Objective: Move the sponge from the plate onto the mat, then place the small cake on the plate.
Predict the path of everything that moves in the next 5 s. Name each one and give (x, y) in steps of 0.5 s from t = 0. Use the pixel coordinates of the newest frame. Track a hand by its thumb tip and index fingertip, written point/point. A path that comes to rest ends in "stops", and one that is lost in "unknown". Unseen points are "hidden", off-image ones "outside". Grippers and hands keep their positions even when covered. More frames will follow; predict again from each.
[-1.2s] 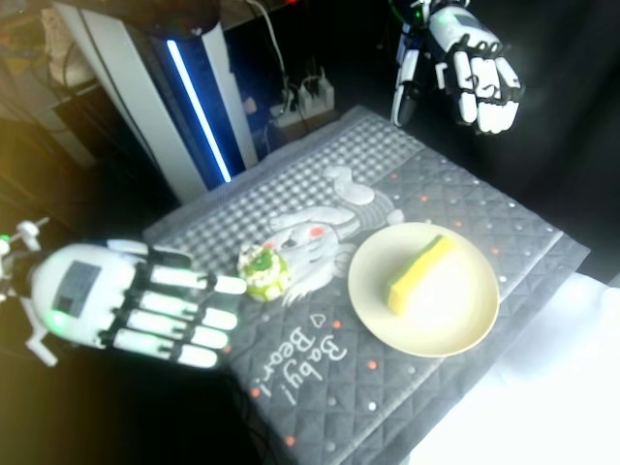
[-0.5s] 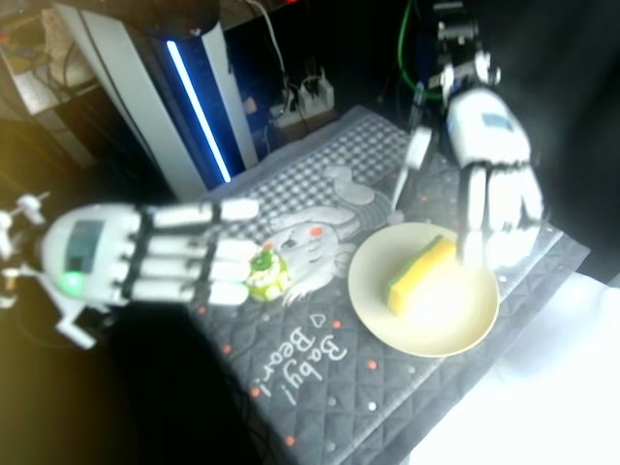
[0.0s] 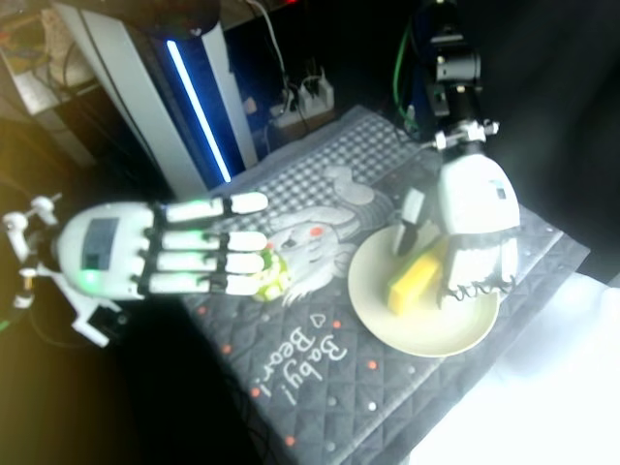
yellow and green sponge: (421, 274) (400, 229) (378, 183) (375, 181) (375, 189) (376, 196) stops
small green and white cake: (264, 272) (264, 272) (264, 272) hidden hidden hidden hidden hidden hidden (398, 307) (398, 307)
left robot hand: (211, 213)/(266, 201) (216, 209)/(270, 208) (221, 204)/(273, 214) (235, 219)/(288, 230) (252, 238)/(305, 249) (264, 254)/(312, 266) (324, 236)/(361, 241) (387, 249)/(430, 248) (409, 255)/(475, 252) (346, 217)/(430, 211) (247, 206)/(320, 204)
right robot hand: (398, 254)/(445, 303) (390, 204)/(419, 252) (381, 155)/(393, 200) (374, 136)/(403, 168) (366, 125)/(422, 141) (362, 117)/(439, 120) (360, 120)/(437, 130) (354, 122)/(421, 140) (352, 120)/(418, 138) (361, 109)/(445, 101) (368, 98)/(465, 63)

